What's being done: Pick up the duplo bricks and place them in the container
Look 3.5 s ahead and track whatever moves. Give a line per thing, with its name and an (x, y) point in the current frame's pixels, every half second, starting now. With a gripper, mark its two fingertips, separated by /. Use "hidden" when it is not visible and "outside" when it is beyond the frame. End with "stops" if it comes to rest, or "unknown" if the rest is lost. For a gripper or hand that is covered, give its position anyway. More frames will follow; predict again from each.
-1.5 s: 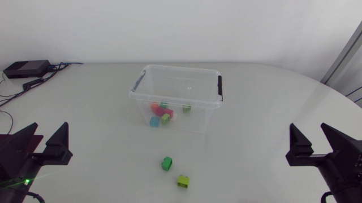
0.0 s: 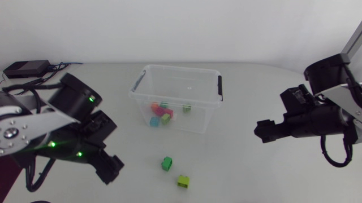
red duplo brick: hidden hidden hidden hidden hidden hidden (237, 145) (213, 90)
robot's left gripper: (103, 148)/(122, 168) (104, 193)/outside outside (115, 201)/outside (137, 135)/(143, 143) (144, 76)/(153, 79) (148, 66)/(167, 71) (142, 98)/(159, 116)
robot's right gripper: (253, 135)/(278, 130) (239, 167)/(260, 157) (235, 175)/(257, 162) outside/(263, 189) outside/(270, 202) outside (234, 144)/(241, 139) (207, 79)/(215, 76)

